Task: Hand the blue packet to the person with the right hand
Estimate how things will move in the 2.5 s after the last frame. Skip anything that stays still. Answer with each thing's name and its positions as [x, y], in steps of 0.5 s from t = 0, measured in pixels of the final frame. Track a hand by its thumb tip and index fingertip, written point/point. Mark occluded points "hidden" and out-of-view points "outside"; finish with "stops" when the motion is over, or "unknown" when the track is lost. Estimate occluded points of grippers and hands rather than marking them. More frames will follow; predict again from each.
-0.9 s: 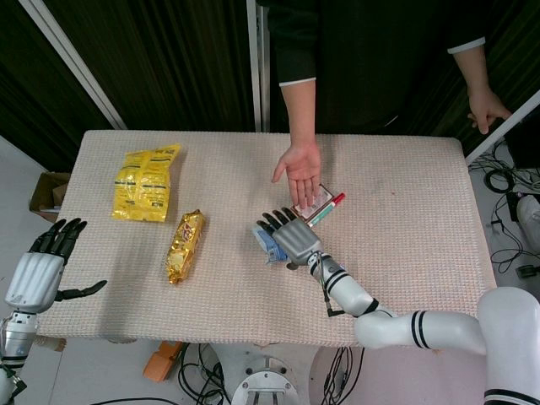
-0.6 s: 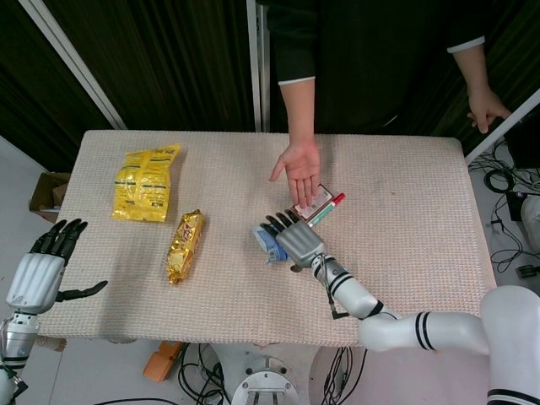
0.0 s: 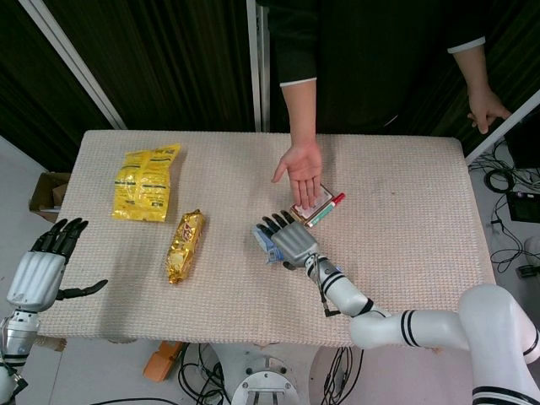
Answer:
small blue packet: [272, 244] [277, 242] [293, 209] [304, 190] [306, 184] [306, 183]
right robot hand: [283, 264]/[257, 225] [276, 256]/[264, 237] [296, 225]/[283, 199] [306, 206]/[295, 179] [313, 210]/[296, 163] [410, 262]/[408, 208]
human hand on the left: [273, 181]/[299, 206] [272, 182]/[297, 206] [268, 184]/[291, 205] [272, 187]/[296, 209] [277, 189]/[295, 198] [278, 188]/[294, 195]

